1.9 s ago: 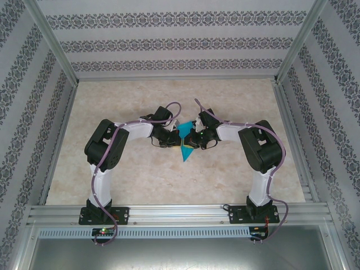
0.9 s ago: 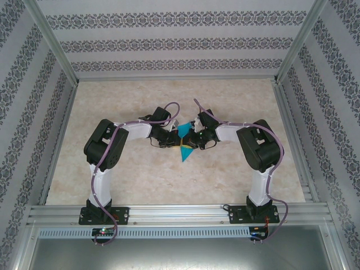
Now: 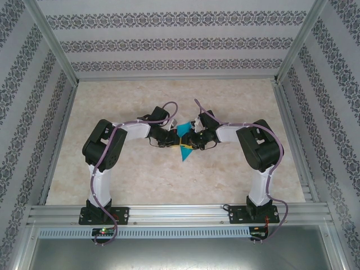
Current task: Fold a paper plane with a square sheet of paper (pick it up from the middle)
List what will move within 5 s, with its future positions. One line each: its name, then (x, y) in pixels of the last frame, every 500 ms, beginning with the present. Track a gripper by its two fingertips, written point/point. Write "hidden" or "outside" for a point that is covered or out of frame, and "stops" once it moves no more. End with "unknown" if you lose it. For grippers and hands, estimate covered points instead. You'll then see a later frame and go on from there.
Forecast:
robot's left gripper: (180, 145)/(180, 145) (178, 140)/(179, 140) (176, 139)/(181, 138) (177, 138)/(181, 136) (176, 135)/(180, 133) (179, 138)/(183, 136) (181, 138)/(181, 138) (178, 140)/(178, 139) stops

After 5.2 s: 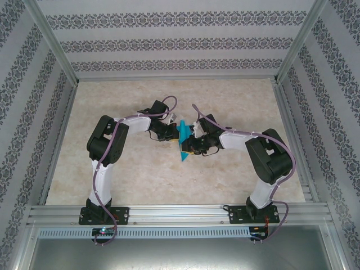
robot's right gripper: (181, 150)/(184, 151) (180, 152)/(183, 153) (178, 153)/(181, 154) (178, 153)/(181, 154) (178, 153)/(181, 154) (178, 153)/(181, 154) (178, 153)/(181, 154) (178, 153)/(181, 154) (178, 149)/(181, 150) (182, 139)/(183, 140) (184, 138)/(185, 138)

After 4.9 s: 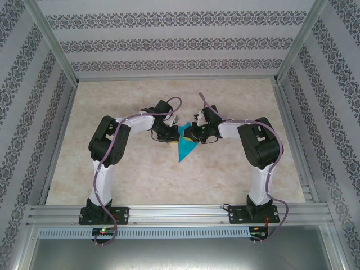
robot's left gripper: (178, 142)/(179, 142) (178, 142)/(179, 142) (179, 141)/(182, 141) (185, 151)/(186, 151) (183, 155)/(184, 155) (182, 156)/(183, 156) (181, 159)/(181, 159) (180, 164)/(180, 164) (186, 153)/(187, 153) (183, 153)/(184, 153) (183, 153)/(183, 153)

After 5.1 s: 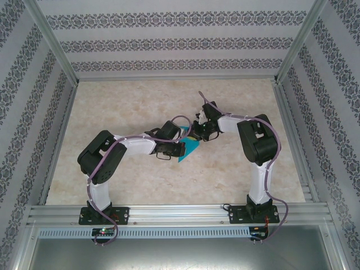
robot's left gripper: (182, 153)/(183, 153) (182, 153)/(183, 154) (182, 154)/(183, 154) (182, 155)/(183, 155) (183, 157)/(183, 157) (181, 158)/(181, 158) (175, 164)/(176, 165) (178, 153)/(182, 153) (179, 147)/(185, 148) stops
robot's right gripper: (187, 136)/(188, 137) (190, 131)/(191, 131) (193, 124)/(194, 125) (200, 121)/(201, 121) (186, 134)/(187, 135) (187, 136)/(188, 136) (189, 134)/(190, 134) (188, 125)/(191, 127) (197, 126)/(201, 128) (203, 129)/(207, 132) (203, 129)/(208, 132)

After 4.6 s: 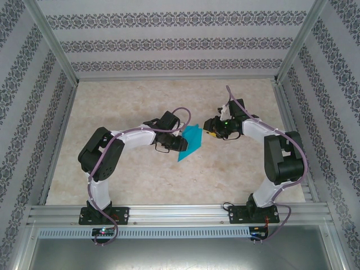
folded blue paper: (190, 141) (190, 140) (190, 140) (191, 132) (192, 125) (193, 120) (192, 117) (190, 116) stops
robot's left gripper: (179, 147)/(185, 148) (181, 147)/(185, 148) (184, 148)/(184, 148) (186, 139)/(187, 139) (189, 129)/(190, 129) (190, 126)/(190, 126) (188, 125)/(188, 125) (187, 124)/(188, 124) (187, 123)/(188, 122) (179, 125)/(185, 122) (176, 135)/(186, 130)
robot's right gripper: (203, 129)/(207, 132) (203, 129)/(208, 132) (202, 133)/(206, 137) (197, 127)/(201, 133) (193, 118)/(195, 124) (191, 113)/(192, 118) (191, 113)/(192, 118) (189, 116)/(190, 119) stops

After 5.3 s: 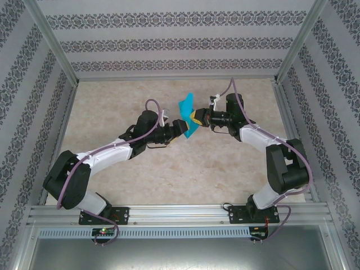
folded blue paper: (188, 116) (188, 115) (188, 115) (188, 114) (186, 115) (174, 118) (178, 134) (184, 146) stops
robot's left gripper: (180, 135)/(189, 128) (185, 132)/(192, 126) (188, 128)/(191, 126) (189, 128)/(190, 127) (186, 130)/(187, 129) (162, 129)/(163, 130) (169, 148)/(170, 150) (176, 155)/(181, 163) (184, 153)/(195, 164) (155, 143)/(168, 143) (153, 143)/(164, 140)
robot's right gripper: (190, 117)/(190, 117) (191, 116)/(191, 116) (191, 116)/(191, 116) (191, 117)/(191, 117) (193, 116)/(195, 120) (213, 114)/(218, 120) (218, 116)/(224, 122) (218, 116)/(223, 122) (216, 123)/(221, 129) (191, 141)/(194, 142) (178, 150)/(180, 151)

